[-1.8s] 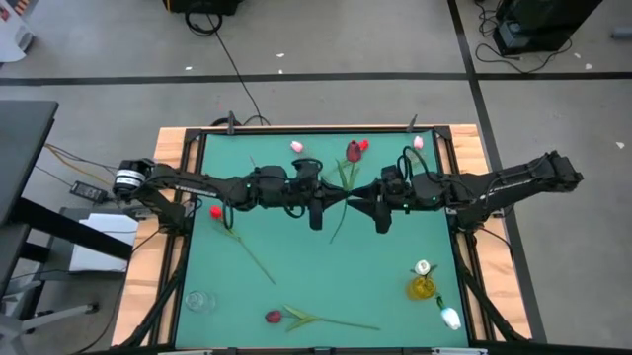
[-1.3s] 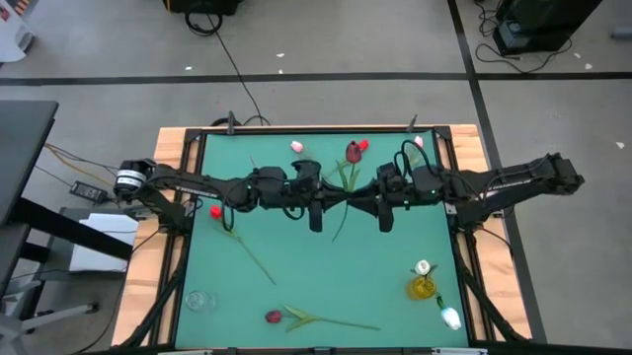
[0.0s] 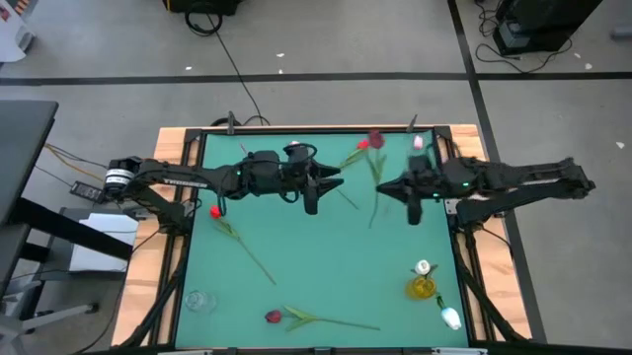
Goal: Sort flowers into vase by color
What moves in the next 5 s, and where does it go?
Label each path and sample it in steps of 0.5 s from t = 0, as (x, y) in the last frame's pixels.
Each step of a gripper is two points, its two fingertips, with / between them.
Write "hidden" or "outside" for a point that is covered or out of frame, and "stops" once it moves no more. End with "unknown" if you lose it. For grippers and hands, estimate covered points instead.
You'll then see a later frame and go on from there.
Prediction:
dark red tulip: (375, 168) (423, 189) (429, 216) (434, 244) (437, 253) (426, 264) (412, 269) stops
robot's left gripper: (340, 170)/(343, 180) (330, 176)/(334, 186) (328, 179)/(332, 189) (326, 172)/(331, 180) (326, 171)/(331, 179) (322, 179)/(327, 187) (277, 197)/(287, 200) (265, 220)/(276, 221) (266, 220)/(277, 221) (280, 220)/(289, 224) (302, 265)/(303, 272)
robot's right gripper: (376, 189)/(376, 189) (424, 213)/(424, 213) (437, 243)/(437, 243) (438, 257)/(438, 257) (443, 273)/(438, 268) (462, 285)/(449, 276) (442, 242)/(438, 232) (426, 212)/(424, 203) (419, 189)/(420, 183) (393, 199)/(394, 191) (349, 222)/(348, 212)

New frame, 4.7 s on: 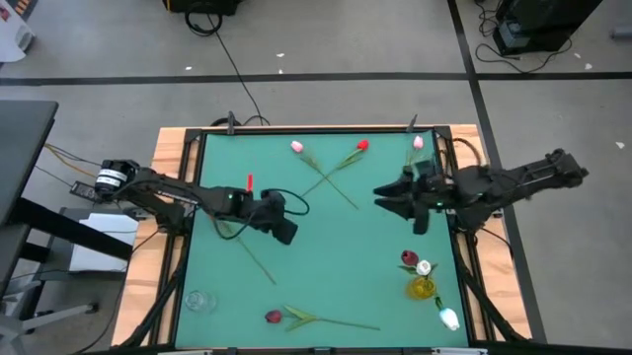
dark red tulip: (309, 319) (309, 319) (309, 319) (311, 319) (310, 315) (307, 314) (304, 314) (304, 312) (301, 302) (303, 290) (321, 268)
robot's left gripper: (286, 226)/(292, 230) (293, 288)/(292, 296) (294, 306)/(291, 315) (291, 310)/(288, 318) (287, 312)/(286, 314) (279, 296)/(279, 296) (292, 305)/(291, 308) (288, 306)/(285, 317) (285, 309)/(284, 309) (295, 270)/(295, 270) (327, 227)/(326, 227)
robot's right gripper: (374, 201)/(373, 192) (342, 227)/(342, 218) (334, 224)/(335, 215) (332, 223)/(334, 216) (332, 223)/(334, 216) (332, 225)/(334, 218) (334, 227)/(335, 219) (336, 231)/(337, 222) (336, 231)/(337, 222) (343, 242)/(341, 234) (348, 237)/(348, 229)

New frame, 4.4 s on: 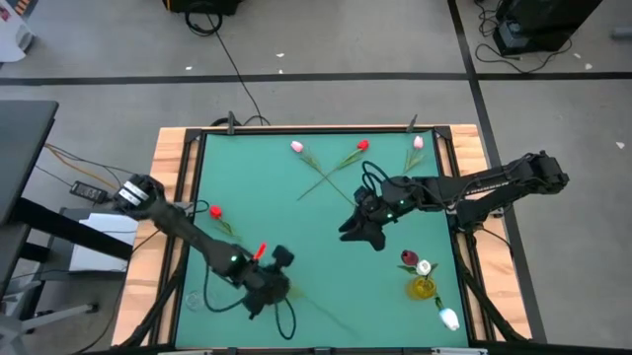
dark red tulip: (299, 295) (317, 273) (335, 250) (349, 232) (355, 207) (389, 178) (424, 198) (434, 231) (442, 260) (444, 270) (446, 279)
robot's left gripper: (287, 281)/(287, 282) (324, 232)/(324, 233) (336, 219)/(336, 220) (338, 220)/(337, 221) (331, 201)/(331, 218) (307, 208)/(311, 219) (305, 219)/(308, 226) (296, 220)/(301, 226) (294, 213)/(299, 219) stops
robot's right gripper: (341, 240)/(340, 232) (347, 238)/(347, 230) (351, 237)/(349, 230) (349, 234)/(349, 234) (343, 215)/(343, 215) (389, 174)/(389, 174) (430, 205)/(430, 205) (437, 236)/(437, 236) (440, 259)/(440, 259) (448, 272)/(438, 264) (469, 281)/(455, 277)

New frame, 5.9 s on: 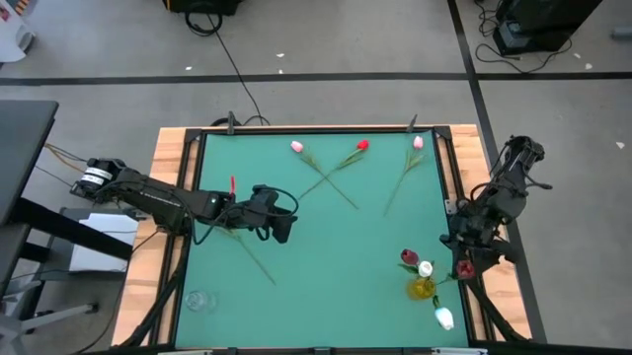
dark red tulip: (451, 276) (452, 272) (454, 268) (460, 264) stops
bright red tulip: (235, 237) (235, 237) (235, 237) (235, 237) (235, 237) (235, 237) (234, 240) (233, 243) (247, 223) (228, 231) (187, 261)
robot's left gripper: (291, 212)/(297, 218) (290, 212)/(296, 218) (290, 213)/(296, 218) (288, 210)/(294, 214) (257, 230)/(266, 228) (230, 229)/(240, 227) (228, 234)/(238, 231) (233, 231)/(234, 231) (261, 223)/(261, 224) (233, 232)/(233, 233) (189, 271)/(188, 272)
robot's right gripper: (470, 282)/(455, 278) (456, 277)/(441, 270) (474, 273)/(448, 262) (446, 193)/(435, 175) (405, 205)/(399, 192) (370, 221)/(365, 208) (367, 221)/(362, 209) (364, 213)/(360, 201) (362, 204)/(359, 193) (358, 192)/(357, 186) (350, 184)/(349, 182)

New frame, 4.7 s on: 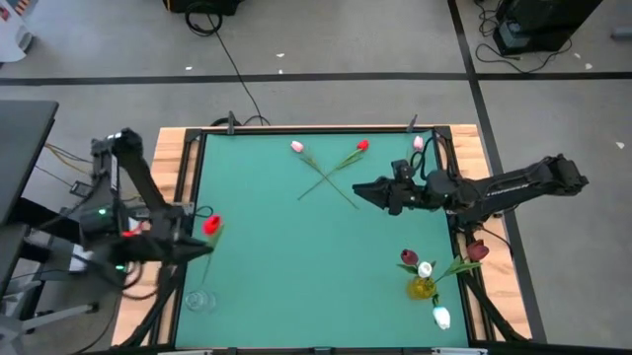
bright red tulip: (211, 242) (171, 274) (164, 294) (177, 296) (199, 295) stops
robot's left gripper: (214, 247)/(214, 248) (174, 280)/(174, 281) (169, 299)/(168, 300) (183, 299)/(182, 303) (197, 288)/(192, 306) (188, 269)/(181, 291) (208, 196)/(214, 210) (232, 182)/(241, 191) (265, 166)/(277, 172) (283, 165)/(294, 173) (281, 157)/(289, 166)
robot's right gripper: (355, 191)/(353, 187) (346, 181)/(345, 179) (335, 178)/(334, 175) (330, 186)/(329, 181) (329, 188)/(328, 183) (329, 187)/(328, 182) (339, 192)/(350, 191) (364, 176)/(379, 176) (377, 179)/(391, 177) (396, 170)/(411, 172) (403, 170)/(412, 175)

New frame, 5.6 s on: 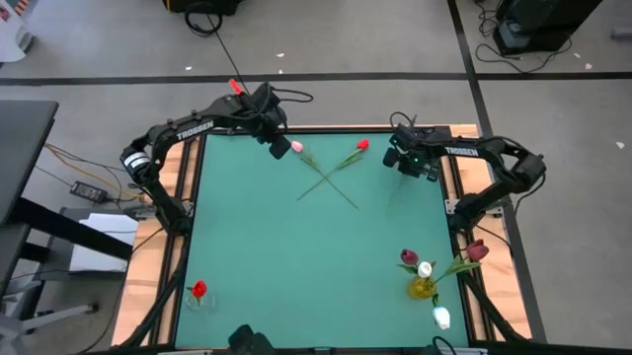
pink tulip: (405, 170) (399, 154) (354, 141) (347, 142) (344, 147) (328, 152) (264, 195) (225, 218) (202, 228) (181, 236) (165, 242)
robot's left gripper: (278, 141)/(285, 149) (278, 147)/(285, 155) (335, 151)/(338, 162) (348, 153)/(353, 163) (349, 147)/(353, 153) (336, 152)/(336, 152) (258, 210)/(257, 212) (225, 225)/(225, 226) (207, 232)/(206, 233) (184, 253)/(183, 253) (177, 256)/(176, 257)
robot's right gripper: (404, 173)/(406, 173) (389, 162)/(389, 162) (354, 151)/(354, 151) (346, 152)/(346, 152) (345, 158)/(345, 158) (346, 157)/(348, 153) (348, 167)/(352, 162) (347, 184)/(351, 179) (349, 184)/(355, 182) (352, 190)/(358, 189) (355, 192)/(360, 193)

